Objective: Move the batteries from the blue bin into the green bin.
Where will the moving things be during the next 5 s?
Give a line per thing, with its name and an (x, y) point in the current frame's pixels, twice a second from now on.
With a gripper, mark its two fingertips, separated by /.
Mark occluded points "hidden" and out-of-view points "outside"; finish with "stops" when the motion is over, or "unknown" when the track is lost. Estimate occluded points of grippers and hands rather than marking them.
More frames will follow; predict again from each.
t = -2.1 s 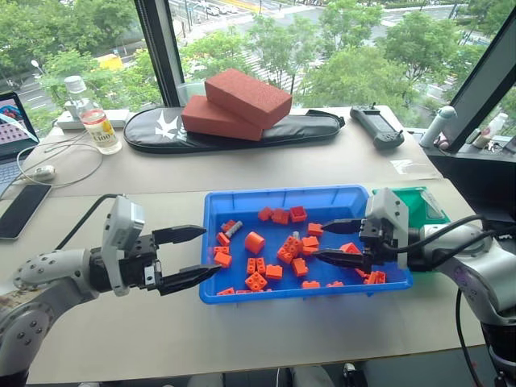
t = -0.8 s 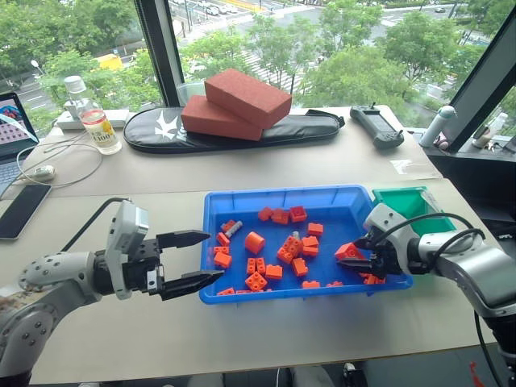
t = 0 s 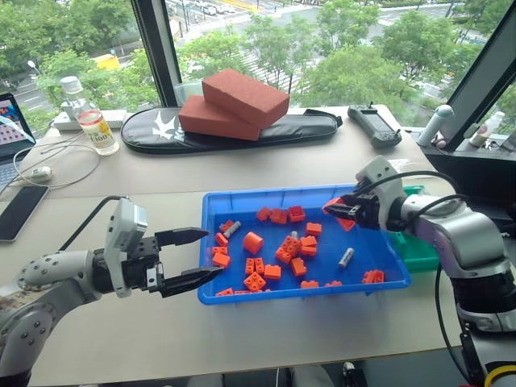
gray battery: (346, 258) (347, 258) (346, 257) (347, 258) (347, 259) (357, 253) (381, 235) (401, 222) hidden hidden hidden
long orange brick: (339, 214) (336, 222) (334, 222) (335, 222) (337, 224) (337, 224) (334, 223) (333, 222) (336, 223) hidden hidden
right gripper: (338, 199)/(323, 208) (351, 206)/(334, 223) (348, 240)/(334, 262) (351, 243)/(335, 267) (350, 250)/(336, 270) (360, 241)/(346, 258) (386, 209)/(367, 227) (389, 191)/(368, 212) (310, 222)/(302, 255) (285, 230)/(281, 264) (281, 226)/(287, 260)

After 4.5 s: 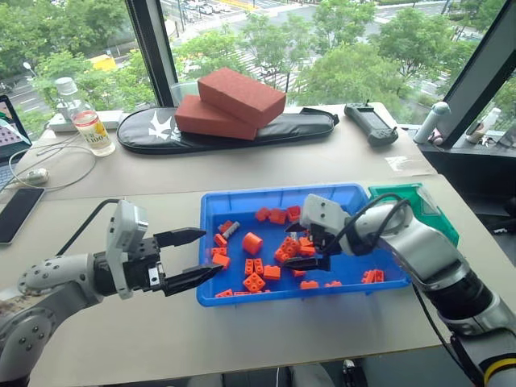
gray battery: (293, 240) hidden hidden hidden hidden hidden (294, 241) (294, 240) (294, 240) (293, 236) (311, 214)
square orange brick: (289, 246) (290, 246) (290, 246) (290, 247) (302, 236) (314, 226) (333, 236) (338, 244) stops
right gripper: (285, 230)/(281, 264) (281, 226)/(287, 260) (278, 222)/(293, 256) (274, 223)/(295, 256) (292, 217)/(309, 244) (311, 212)/(322, 233) (332, 221)/(331, 243) (306, 224)/(302, 248) (293, 226)/(292, 249) (290, 227)/(294, 247) (309, 205)/(307, 226)

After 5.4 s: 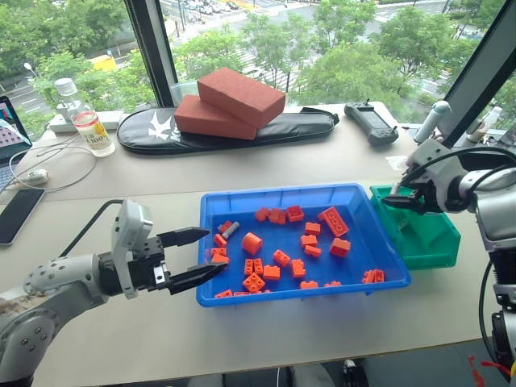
gray battery: (395, 190) (397, 215) hidden hidden hidden hidden hidden hidden hidden hidden hidden
rounded orange block: (252, 244) (252, 244) (251, 244) (248, 243) (241, 243) (237, 243) (240, 241) (243, 240) (244, 237) (245, 236) (300, 210)
left gripper: (210, 231)/(228, 263) (211, 230)/(229, 262) (195, 229)/(214, 259) (181, 229)/(202, 259) (185, 226)/(206, 256) (188, 226)/(208, 256) (189, 225)/(208, 256) (190, 226)/(209, 257) (192, 226)/(210, 257) stops
right gripper: (400, 183)/(381, 199) (409, 182)/(389, 206) (265, 190)/(248, 215) (235, 214)/(223, 235) (218, 220)/(212, 237) (210, 223)/(206, 237) (211, 223)/(220, 238) (222, 213)/(223, 227) (235, 224)/(230, 242) (238, 228)/(235, 243) (298, 199)/(284, 215)

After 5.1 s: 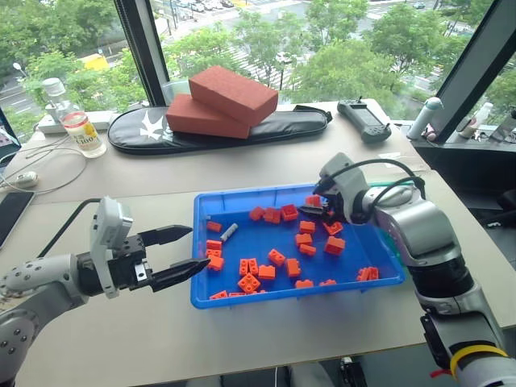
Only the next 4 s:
gray battery: (229, 232) (227, 232) (227, 233) (225, 234) (241, 215) (314, 202) (397, 202) hidden hidden
long orange brick: (329, 221) (331, 217) (333, 216) (333, 217) hidden hidden (336, 217) (338, 218) (340, 218)
rounded orange block: (314, 203) hidden (309, 216) (309, 216) hidden hidden (311, 217) stops
right gripper: (313, 192)/(297, 208) (266, 214)/(255, 230) (226, 229)/(220, 243) (219, 232)/(215, 245) (239, 210)/(229, 223) (317, 191)/(300, 207) (392, 187)/(375, 207) (354, 202)/(343, 233) (315, 217)/(310, 258)

